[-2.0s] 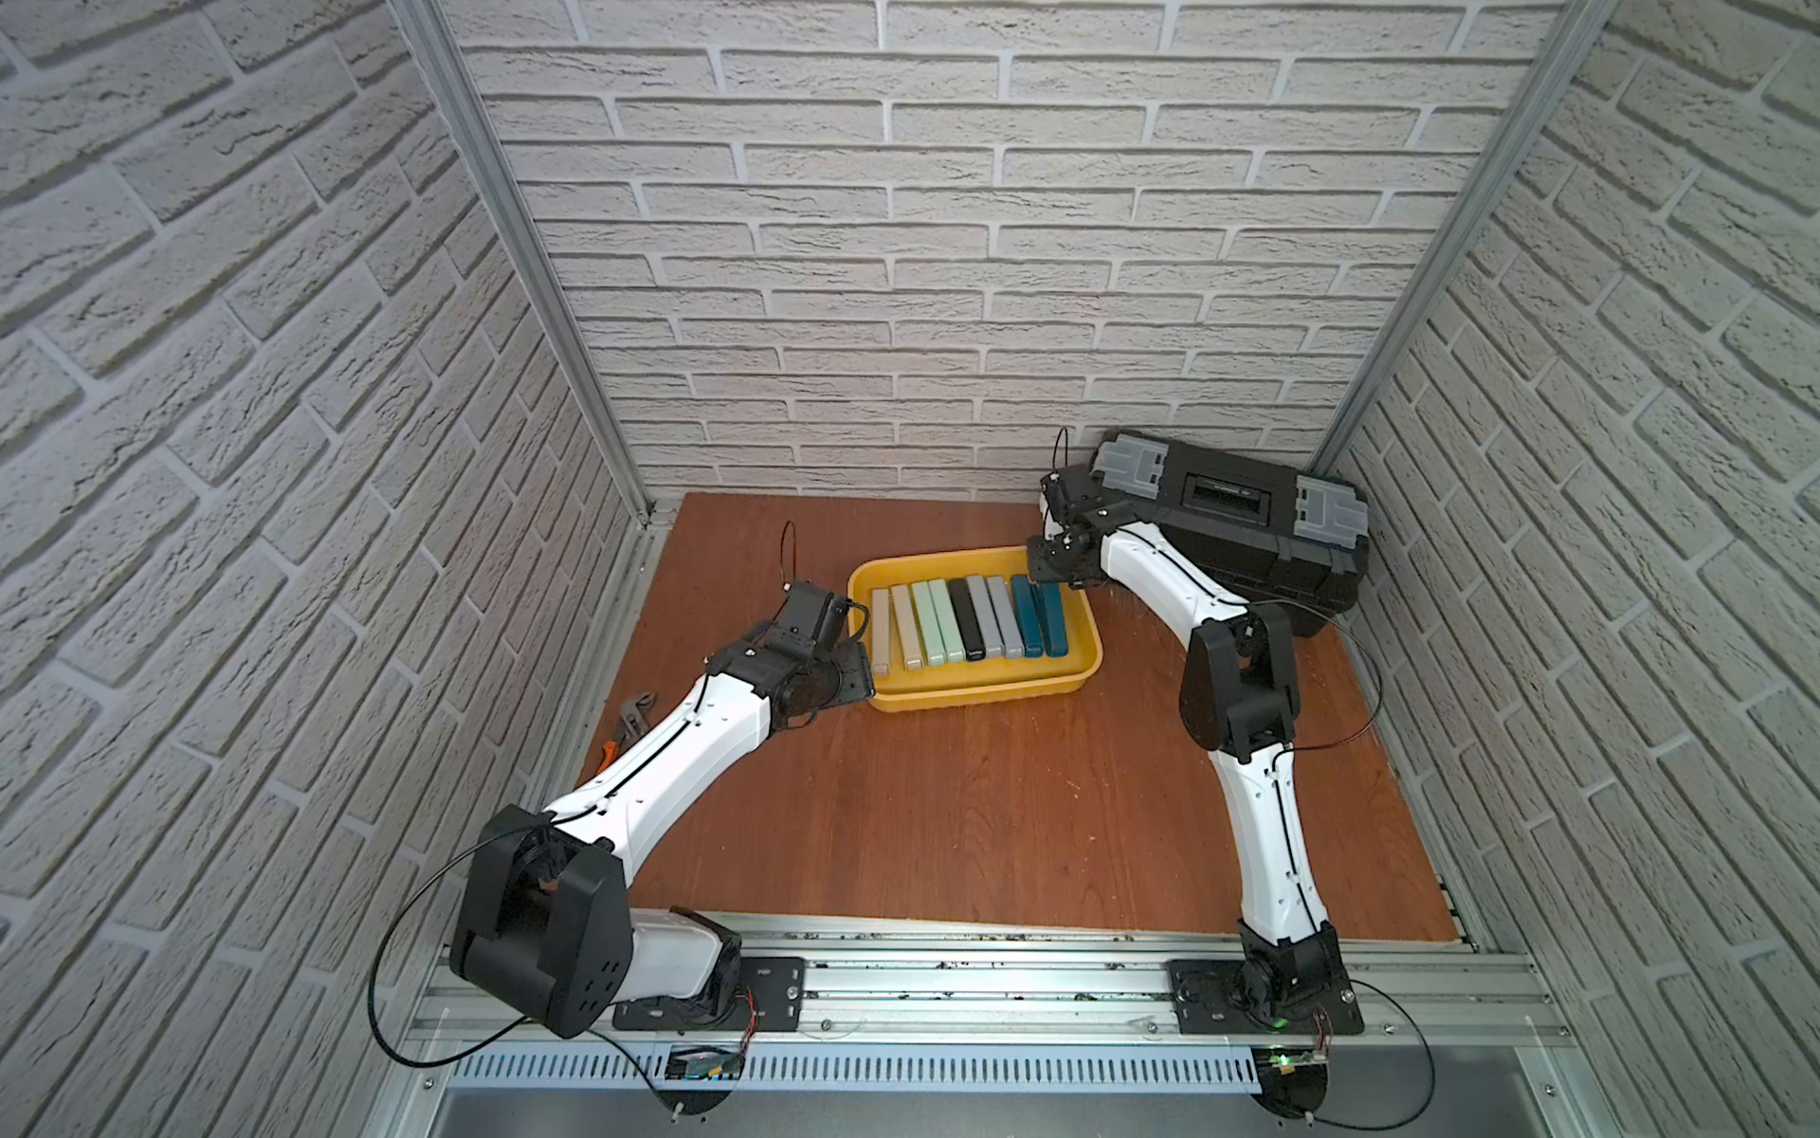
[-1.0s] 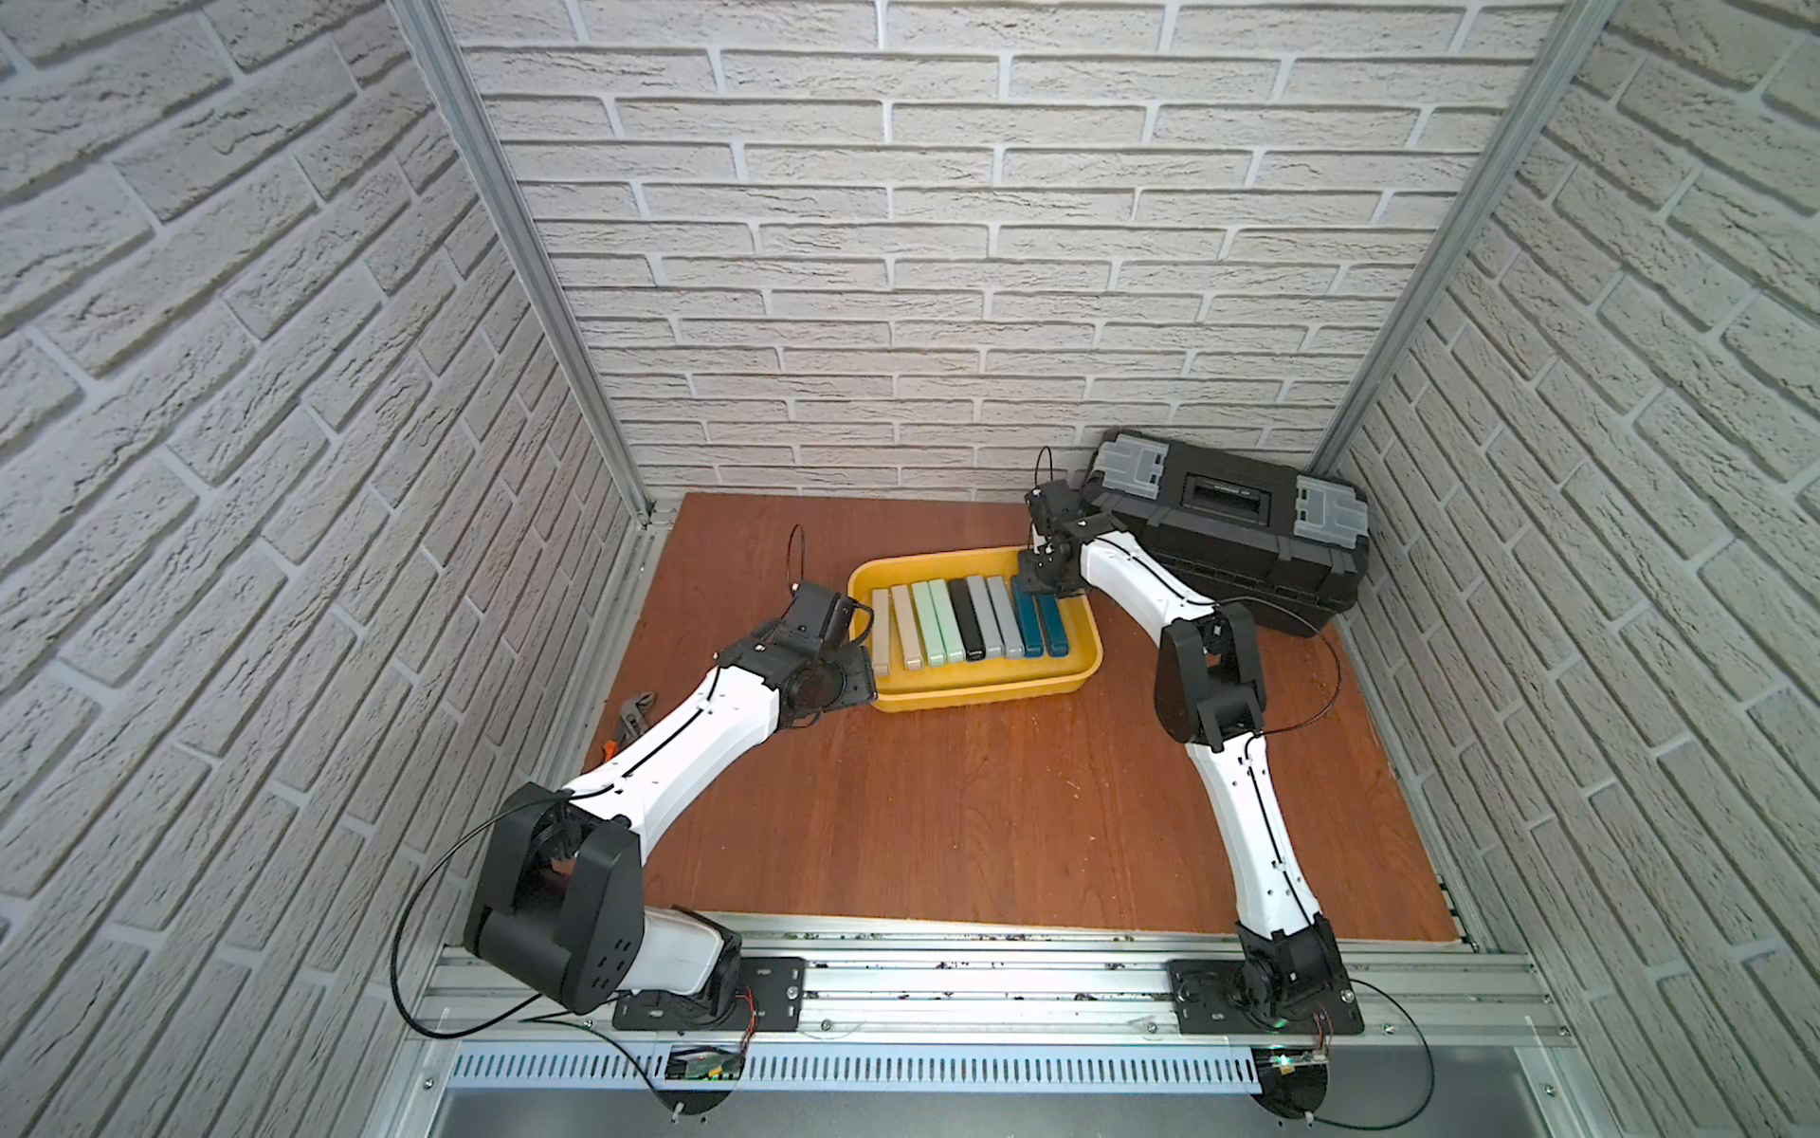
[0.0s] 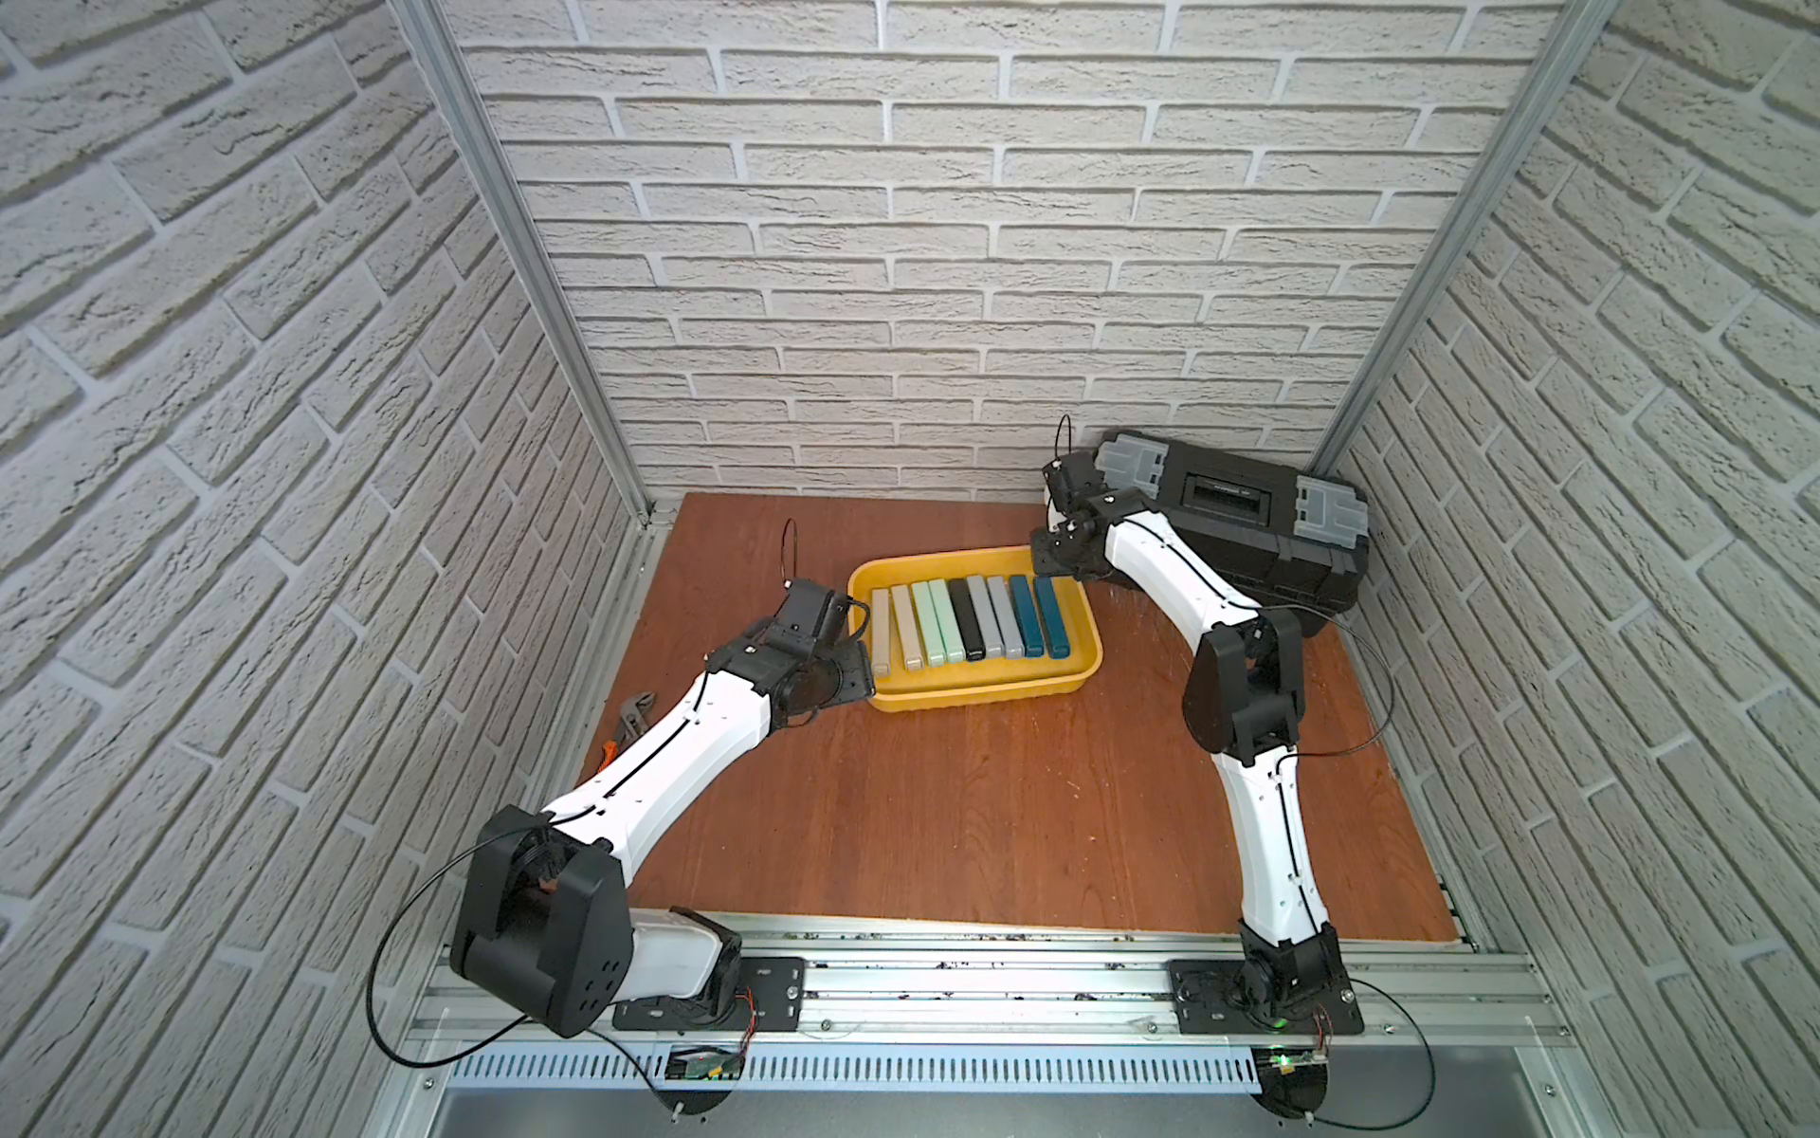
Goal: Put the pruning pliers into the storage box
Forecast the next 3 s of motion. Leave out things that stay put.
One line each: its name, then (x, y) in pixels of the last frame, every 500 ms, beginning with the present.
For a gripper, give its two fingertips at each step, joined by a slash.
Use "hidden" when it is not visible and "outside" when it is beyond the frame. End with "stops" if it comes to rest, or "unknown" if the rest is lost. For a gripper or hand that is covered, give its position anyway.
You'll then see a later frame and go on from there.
robot's left gripper: (822, 685)/(867, 674) (812, 671)/(860, 661) (728, 674)/(798, 663) (691, 693)/(757, 686) (702, 677)/(766, 674) stops
robot's right gripper: (1043, 562)/(1066, 561) (1105, 582)/(1131, 581) (1141, 651)/(1217, 650) (1169, 669)/(1243, 674) (1156, 669)/(1225, 668) (1148, 660)/(1215, 656) (1147, 659)/(1213, 655)

